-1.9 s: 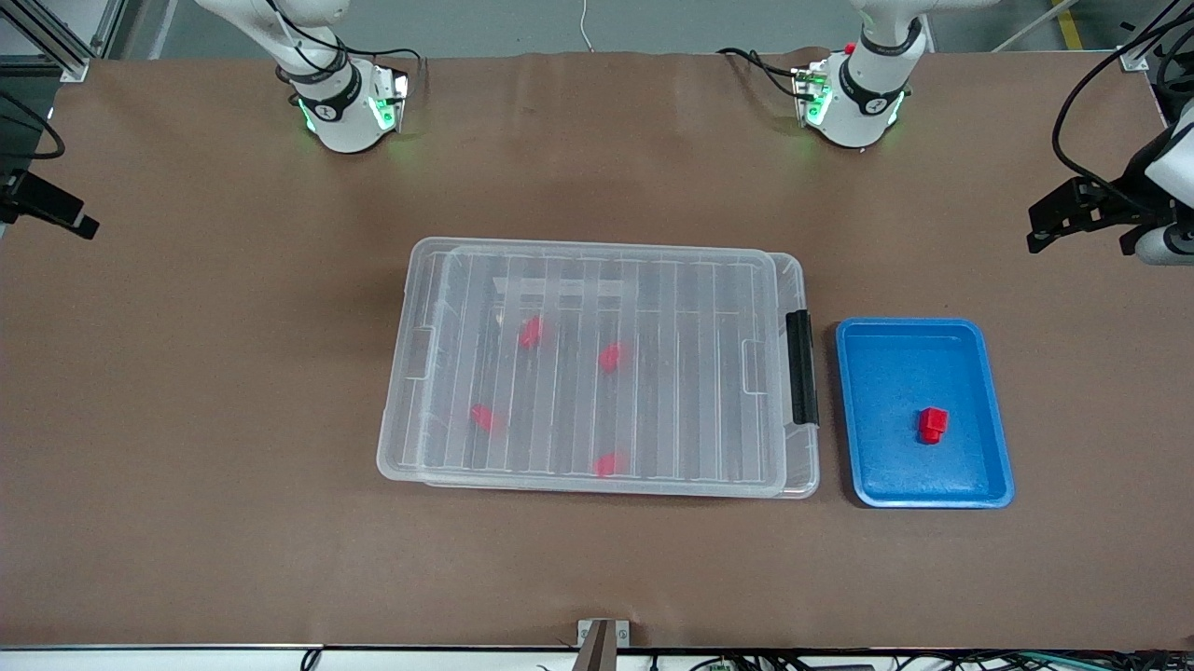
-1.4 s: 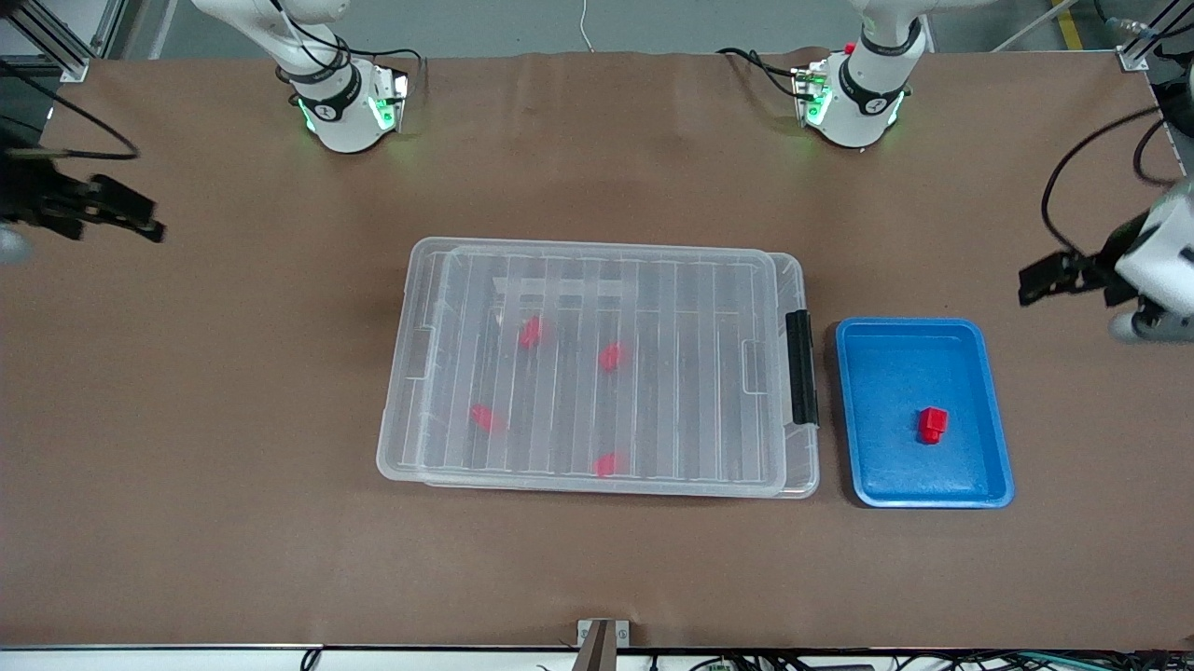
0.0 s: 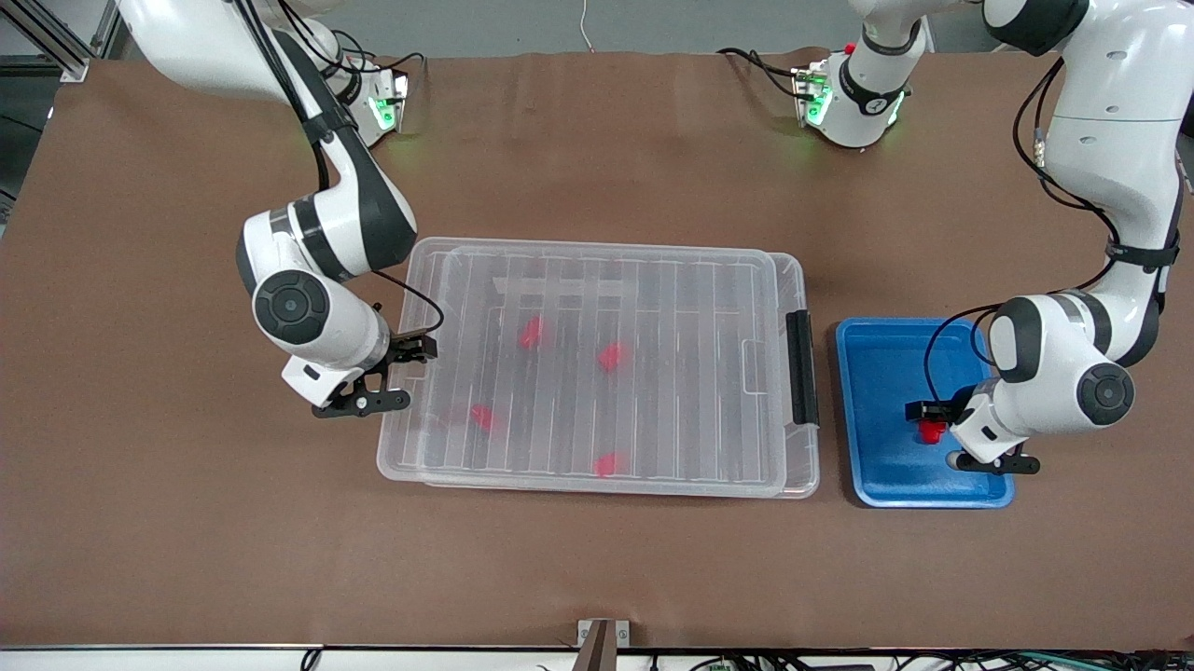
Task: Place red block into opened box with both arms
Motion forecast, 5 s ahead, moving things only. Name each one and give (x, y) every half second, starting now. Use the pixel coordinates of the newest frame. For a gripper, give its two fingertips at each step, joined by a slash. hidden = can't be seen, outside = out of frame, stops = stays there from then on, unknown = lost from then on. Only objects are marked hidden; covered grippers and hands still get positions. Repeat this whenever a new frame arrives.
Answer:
clear plastic box lid: (588, 363) (574, 363) (529, 362) (476, 362) stops
red block: (931, 425) (928, 429) (929, 431) (894, 400) (802, 367) hidden hidden hidden hidden (707, 376) (707, 376)
robot's left gripper: (909, 416)/(948, 418) (915, 417)/(933, 417) (916, 422)/(935, 424) (879, 381)/(901, 382) (777, 347)/(798, 346) (722, 360)/(741, 361) (706, 357)/(725, 359) (696, 362)/(714, 363) (689, 370)/(735, 373) (718, 361)/(780, 360) (826, 354)/(899, 341)
robot's right gripper: (365, 363)/(422, 356) (346, 363)/(404, 357) (291, 355)/(351, 352) (233, 360)/(293, 354) (212, 356)/(277, 352) (49, 266)/(127, 274) (15, 208)/(92, 219) outside/(75, 243) outside/(69, 242) outside/(74, 242) (155, 326)/(179, 323)

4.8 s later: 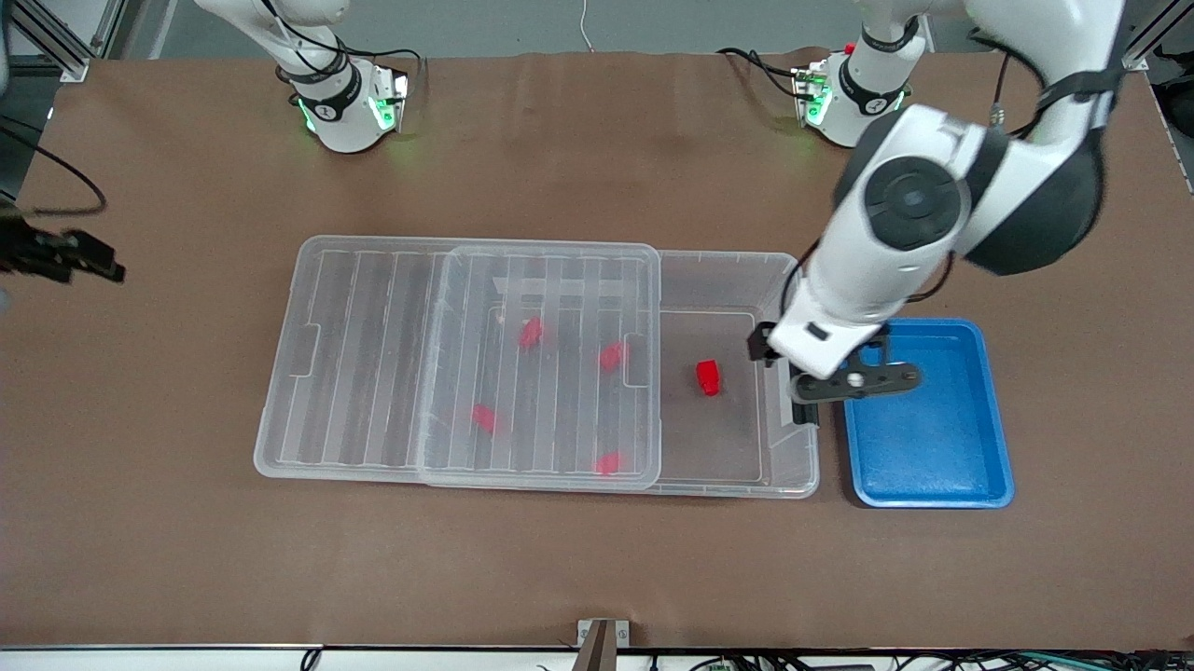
clear plastic box lid: (466, 362) (466, 362) (475, 363) (485, 363) (521, 362) (565, 363) (574, 363) (580, 363) stops
robot's left gripper: (769, 360)/(837, 353) (850, 320)/(926, 304) (944, 270)/(1027, 263) (1020, 225)/(1105, 218) (995, 224)/(1079, 219) (1011, 220)/(1096, 220) (1029, 227)/(1114, 225) stops
robot's right gripper: (72, 279)/(123, 278) (225, 337)/(226, 337) (271, 332)/(271, 332) (301, 332)/(301, 332) (335, 330)/(335, 330) (378, 333)/(378, 333) (395, 334)/(396, 334) (385, 334)/(394, 332) (208, 305)/(263, 313) (62, 183)/(132, 197) (29, 211)/(102, 220)

